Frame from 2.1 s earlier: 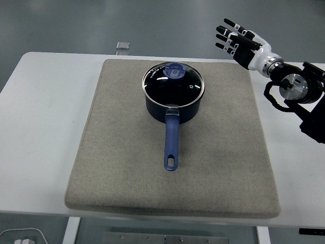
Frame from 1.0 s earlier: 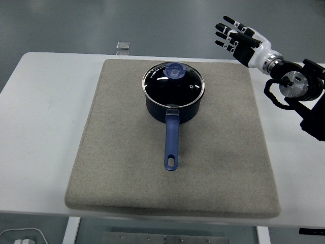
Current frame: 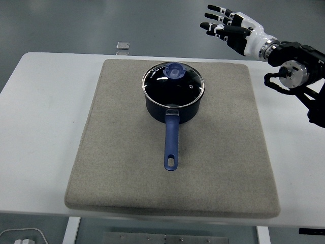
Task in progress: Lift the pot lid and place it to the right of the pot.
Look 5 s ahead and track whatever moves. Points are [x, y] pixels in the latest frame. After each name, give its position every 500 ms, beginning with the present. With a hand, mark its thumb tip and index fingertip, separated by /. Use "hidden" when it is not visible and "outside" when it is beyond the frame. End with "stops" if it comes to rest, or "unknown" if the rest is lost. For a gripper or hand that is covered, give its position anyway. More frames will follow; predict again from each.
glass pot lid with blue knob: [173, 84] [173, 84] [173, 84] [173, 84] [173, 84] [173, 84] [173, 84] [173, 84] [173, 82] [178, 71] [202, 60]
white and black robot hand: [201, 25]/[208, 7] [186, 51]/[184, 19] [187, 67]/[173, 37] [188, 74]/[166, 48] [183, 82]/[159, 58] [185, 83]/[163, 63] [183, 82]/[163, 66] [182, 81]/[164, 68] [182, 79]/[164, 65] [188, 68]/[169, 53] [210, 57]/[195, 41]

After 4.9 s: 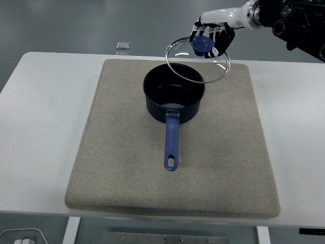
glass pot lid with blue knob: [198, 59] [220, 61] [239, 70] [238, 83] [233, 92] [229, 96] stops
white and black robot hand: [206, 56]/[190, 41] [228, 59]/[215, 43] [247, 68]/[235, 52] [245, 82]/[235, 67] [239, 91]/[228, 76] [236, 95]/[224, 76] [228, 87]/[217, 63] [208, 66]/[202, 39] [205, 37]/[207, 15] [207, 29]/[212, 13] [211, 27]/[216, 15]

